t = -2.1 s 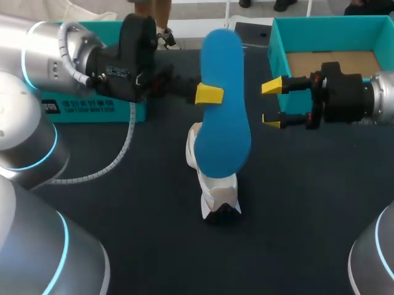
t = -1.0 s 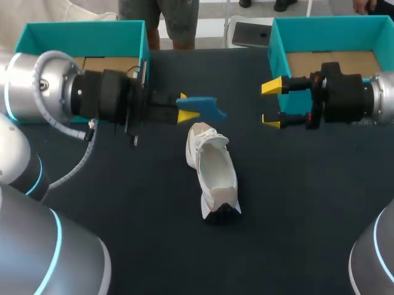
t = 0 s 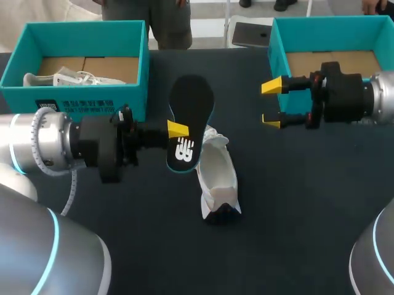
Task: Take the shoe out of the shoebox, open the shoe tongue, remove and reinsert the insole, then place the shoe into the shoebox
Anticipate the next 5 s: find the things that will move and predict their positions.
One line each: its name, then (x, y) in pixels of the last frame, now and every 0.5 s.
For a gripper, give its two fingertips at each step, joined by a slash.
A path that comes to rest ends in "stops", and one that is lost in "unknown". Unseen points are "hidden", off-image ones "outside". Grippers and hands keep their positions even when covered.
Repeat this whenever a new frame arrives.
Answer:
black and blue insole: (190, 122) (204, 128) (225, 129) (235, 123) (236, 118) (237, 123) (236, 126) (233, 126) (231, 125) stops
robot's left gripper: (188, 135)/(188, 137) (203, 139)/(203, 141) (224, 140)/(223, 141) (234, 135)/(234, 136) (231, 133)/(231, 135) (210, 116)/(206, 139) (207, 108)/(189, 138) (212, 111)/(182, 134) (223, 102)/(186, 121) (243, 97)/(203, 109) (244, 98)/(203, 103)
robot's right gripper: (261, 94)/(262, 120) (250, 98)/(251, 124) (235, 100)/(236, 118) (231, 107)/(231, 115) (231, 111)/(231, 112) (235, 117)/(235, 118) (232, 122)/(232, 123) (230, 120)/(230, 121) (228, 119)/(228, 120) stops

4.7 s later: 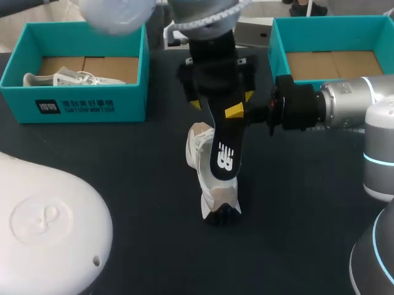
robot's left gripper: (242, 100)/(202, 107) (247, 95)/(206, 99) (250, 95)/(209, 100) (232, 90)/(191, 97) (205, 93)/(171, 107) (198, 89)/(172, 108) (197, 93)/(180, 118) (205, 95)/(195, 121) (216, 99)/(213, 112) (226, 97)/(223, 110) (228, 103)/(227, 107)
robot's right gripper: (225, 118)/(225, 119) (226, 117)/(226, 118) (227, 116)/(227, 117) (228, 117)/(228, 118) (231, 117)/(231, 118) (231, 117)/(231, 119) (231, 117)/(231, 118) (226, 119)/(225, 120) (220, 118)/(220, 119) stops

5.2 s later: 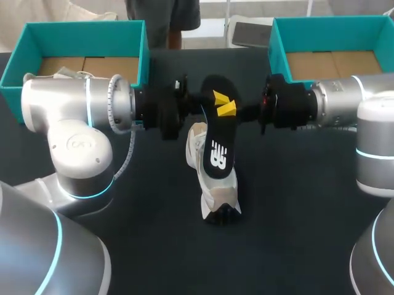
black and blue insole: (220, 126) (212, 133) (205, 141) (202, 143) (198, 145) (197, 146) (197, 147) (196, 154) (190, 189) (189, 210) (197, 208)
robot's left gripper: (228, 104)/(228, 107) (223, 102)/(223, 104) (215, 117)/(214, 119) (207, 122)/(207, 124) (206, 122)/(206, 124) (206, 122)/(206, 124) (206, 122)/(206, 124) (208, 130)/(208, 133) (201, 166)/(201, 168) (201, 189)/(201, 191) (208, 188)/(208, 191)
robot's right gripper: (217, 117)/(217, 118) (228, 114)/(229, 130) (250, 116)/(250, 141) (259, 117)/(260, 142) (248, 125)/(254, 136) (247, 138)/(253, 128) (255, 152)/(259, 127) (255, 155)/(258, 124) (261, 168)/(259, 134) (257, 188)/(256, 156) (255, 187)/(253, 155)

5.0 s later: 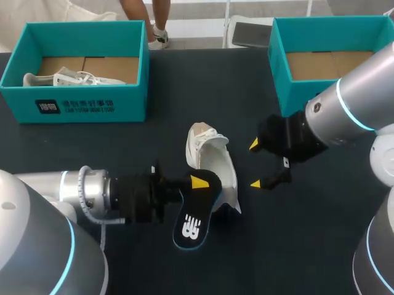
black and blue insole: (197, 208) (207, 209) (213, 202) (215, 201) (219, 197) (219, 188) (219, 183) (219, 177) (219, 178) (218, 179) (217, 172)
robot's left gripper: (208, 188)/(208, 191) (221, 190)/(221, 192) (225, 186)/(225, 188) (226, 187)/(226, 190) (229, 188)/(229, 190) (226, 178)/(226, 180) (227, 176)/(228, 179) (227, 171)/(227, 178) (222, 170)/(223, 182) (219, 180)/(219, 182) (216, 172)/(216, 175)
robot's right gripper: (255, 187)/(253, 155) (258, 186)/(254, 155) (247, 188)/(242, 156) (242, 187)/(237, 156) stops

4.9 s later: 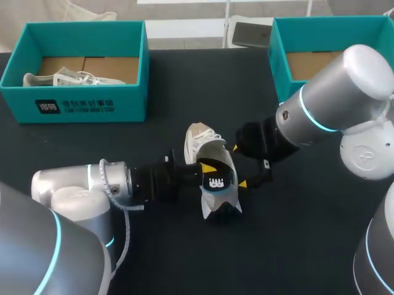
robot's left gripper: (215, 173)/(215, 175) (220, 169)/(221, 177) (217, 179)/(217, 181) (217, 174)/(217, 176) (221, 171)/(222, 184) (220, 179)/(220, 181) (221, 171)/(222, 181) (222, 181)/(223, 185) (221, 177)/(221, 179) (220, 170)/(221, 180) (221, 178)/(221, 183)

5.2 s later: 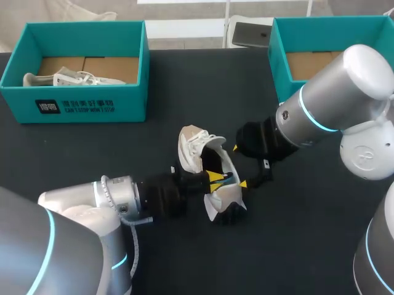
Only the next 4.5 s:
robot's left gripper: (222, 180)/(222, 182) (225, 178)/(226, 182) (222, 166)/(224, 180) (219, 159)/(222, 175) (218, 150)/(217, 167) (225, 141)/(212, 170) (225, 143)/(199, 169) (228, 146)/(196, 165) (226, 143)/(198, 156) (220, 154)/(216, 156)
robot's right gripper: (242, 187)/(237, 155) (242, 187)/(237, 155) (242, 186)/(237, 155) (242, 186)/(237, 155) (242, 186)/(237, 155) (242, 186)/(237, 155) (257, 180)/(251, 149) (287, 160)/(274, 130) (299, 147)/(285, 117) (299, 148)/(285, 118)

